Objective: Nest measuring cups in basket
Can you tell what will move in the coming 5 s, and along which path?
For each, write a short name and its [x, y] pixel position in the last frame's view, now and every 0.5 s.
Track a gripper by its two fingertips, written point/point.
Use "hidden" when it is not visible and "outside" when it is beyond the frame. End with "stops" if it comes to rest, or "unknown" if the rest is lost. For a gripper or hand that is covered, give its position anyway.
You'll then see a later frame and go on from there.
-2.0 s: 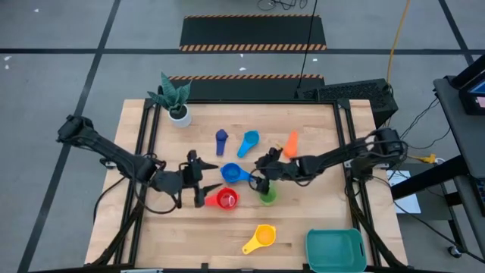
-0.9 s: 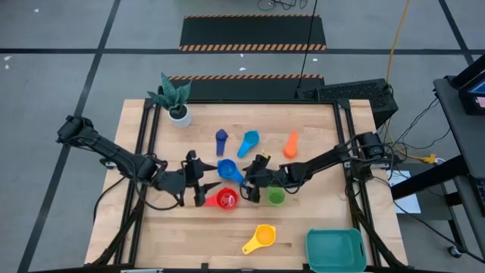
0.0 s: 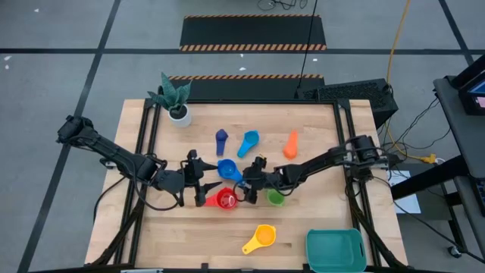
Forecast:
blue measuring cup: [230, 171] [230, 170] [230, 170] [234, 170] [234, 176] [234, 184] [233, 195] [231, 205] [231, 204] [231, 201] [230, 197]
robot's left gripper: [220, 167]/[223, 181] [220, 166]/[223, 180] [220, 166]/[223, 180] [220, 166]/[223, 180] [220, 166]/[223, 180] [220, 166]/[223, 180] [223, 173]/[224, 188] [232, 186]/[231, 201] [230, 184]/[230, 199] [228, 186]/[227, 201] [225, 175]/[227, 189]
robot's right gripper: [239, 185]/[243, 171] [239, 178]/[243, 169] [240, 176]/[242, 170] [245, 177]/[246, 171] [245, 179]/[247, 173] [247, 190]/[247, 183] [245, 201]/[243, 194] [245, 205]/[243, 199] [245, 204]/[244, 197] [245, 205]/[244, 198] [244, 198]/[243, 192]

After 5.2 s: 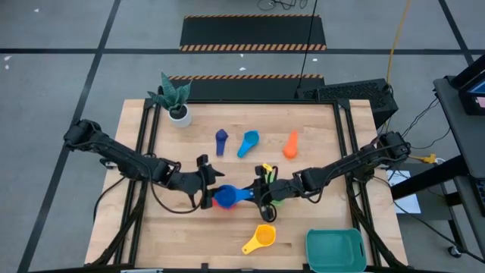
blue measuring cup: [230, 196] [230, 192] [222, 177] [224, 162] [232, 160] [234, 158] [236, 157] [238, 158] [241, 159] [242, 163] [242, 178]
robot's left gripper: [225, 175]/[226, 186] [226, 179]/[226, 180] [212, 162]/[212, 163] [213, 156]/[214, 157] [221, 155]/[221, 155] [224, 155]/[224, 155] [225, 155]/[225, 155] [226, 156]/[226, 157] [228, 158]/[228, 159] [226, 160]/[231, 167] [226, 181]/[227, 194]
robot's right gripper: [244, 198]/[243, 191] [242, 199]/[241, 189] [252, 182]/[255, 169] [237, 178]/[242, 166] [237, 172]/[244, 160] [237, 167]/[245, 156] [239, 164]/[244, 156] [239, 166]/[246, 156] [245, 169]/[248, 162] [249, 169]/[249, 169] [255, 196]/[255, 196]

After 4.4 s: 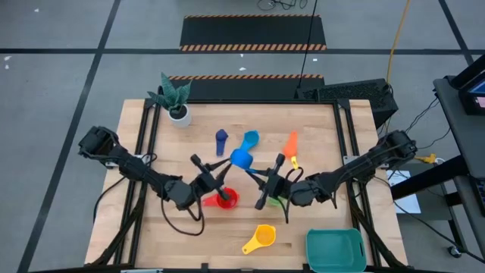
blue measuring cup: [242, 160] [242, 175] [241, 190] [240, 205] [239, 201] [236, 194] [231, 184] [227, 174] [229, 173] [233, 179] [239, 189]
robot's left gripper: [229, 160]/[232, 164] [223, 175]/[226, 188] [233, 185]/[234, 198] [245, 193]/[246, 206] [247, 186]/[249, 198] [248, 193]/[248, 194] [229, 169]/[229, 169] [233, 172]/[233, 172] [235, 178]/[235, 178] [237, 181]/[238, 184] [216, 180]/[221, 194]
robot's right gripper: [247, 169]/[247, 168] [256, 189]/[256, 188] [248, 211]/[248, 211] [244, 207]/[244, 207] [243, 204]/[243, 204] [241, 199]/[241, 199] [243, 185]/[245, 175] [238, 185]/[241, 173] [238, 177]/[241, 169] [240, 173]/[240, 173] [247, 173]/[247, 173]

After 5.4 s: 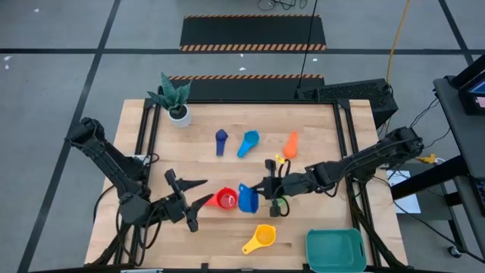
blue measuring cup: [247, 199] [253, 209] [256, 216] [259, 221] [259, 224] [259, 225] [259, 225] [260, 225] [261, 226] stops
robot's left gripper: [209, 181]/[215, 194] [219, 197]/[221, 210] [232, 205]/[233, 216] [243, 206]/[243, 217] [248, 203]/[247, 216] [247, 207]/[245, 216] [248, 207]/[246, 216] [247, 213]/[246, 217] [253, 213]/[251, 218] stops
robot's right gripper: [250, 191]/[250, 191] [252, 199]/[252, 199] [256, 206]/[256, 206] [258, 214]/[258, 214] [258, 216]/[258, 216] stops

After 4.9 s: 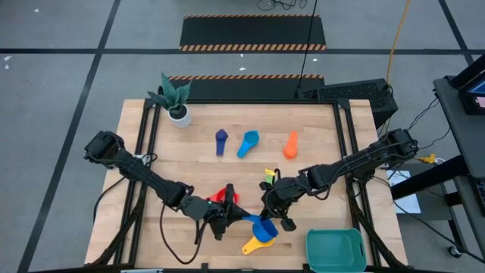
blue measuring cup: [262, 228] [252, 232] [232, 226] [226, 206] stops
red measuring cup: [225, 198] [224, 199] [224, 199] [224, 199] [225, 205] stops
robot's left gripper: [251, 215]/[251, 215] [239, 223]/[239, 224] [215, 225]/[215, 225] [210, 205]/[210, 205] [213, 204]/[213, 204] [216, 203]/[216, 204] [216, 202]/[215, 208] [217, 202]/[216, 212] [212, 195]/[213, 207] [212, 200]/[213, 211] [212, 195]/[214, 214]
robot's right gripper: [260, 219]/[259, 219] [257, 214]/[255, 207] [264, 199]/[263, 190] stops

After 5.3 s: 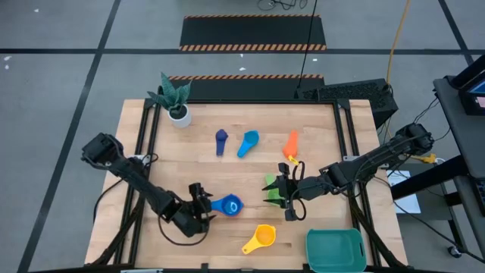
blue measuring cup: [228, 205] [229, 202] [228, 207] [229, 205] [232, 188] [232, 181] [232, 184] [232, 188] [225, 195] [213, 204] [214, 205]
red measuring cup: [228, 206] [229, 205] [228, 211] [228, 207] [232, 191] [231, 185] [230, 187] [230, 190] [225, 197] [215, 207] [214, 206]
robot's left gripper: [213, 195]/[216, 214] [216, 199]/[217, 206] [215, 195]/[216, 200] [216, 195]/[216, 196] [218, 182]/[218, 182] [217, 170]/[217, 170] [218, 176]/[218, 177] [217, 182]/[218, 185] [213, 190]/[216, 198] [212, 210]/[212, 219] [211, 212]/[212, 219]

